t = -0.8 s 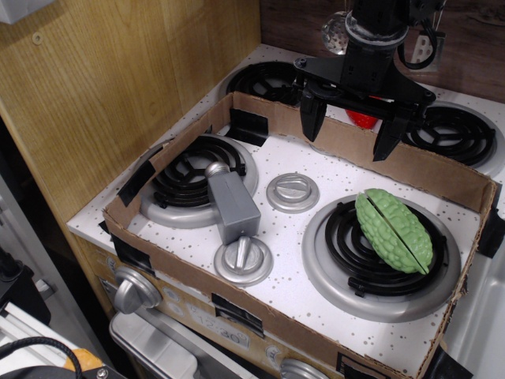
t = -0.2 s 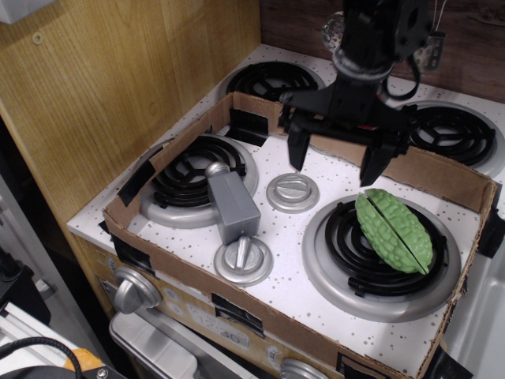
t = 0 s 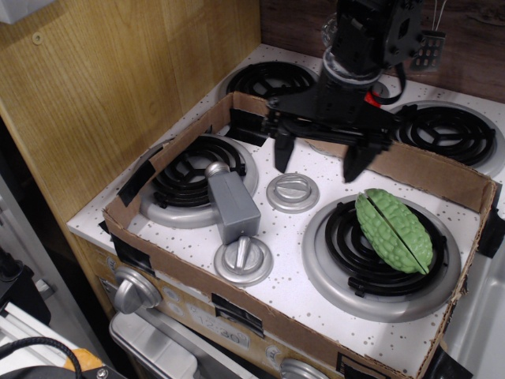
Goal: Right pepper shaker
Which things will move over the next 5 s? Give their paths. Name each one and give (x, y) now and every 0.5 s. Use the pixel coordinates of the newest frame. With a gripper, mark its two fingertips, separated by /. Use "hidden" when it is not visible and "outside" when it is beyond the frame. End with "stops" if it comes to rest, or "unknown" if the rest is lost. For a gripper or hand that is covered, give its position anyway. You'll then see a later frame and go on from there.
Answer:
gray pepper shaker with silver cap: (232, 203) (232, 203) (232, 203) (232, 203) (232, 203) (228, 195) (230, 169) (230, 149) (230, 154) (227, 155) (213, 159)
black robot gripper: (281, 171)/(348, 182) (256, 185)/(318, 181) (231, 205)/(291, 197) (208, 222)/(265, 210) (203, 226)/(260, 210) (207, 212)/(248, 198) (211, 181)/(248, 168) (212, 155)/(247, 145) (210, 156)/(245, 146) (207, 156)/(242, 146) (193, 161)/(230, 150)

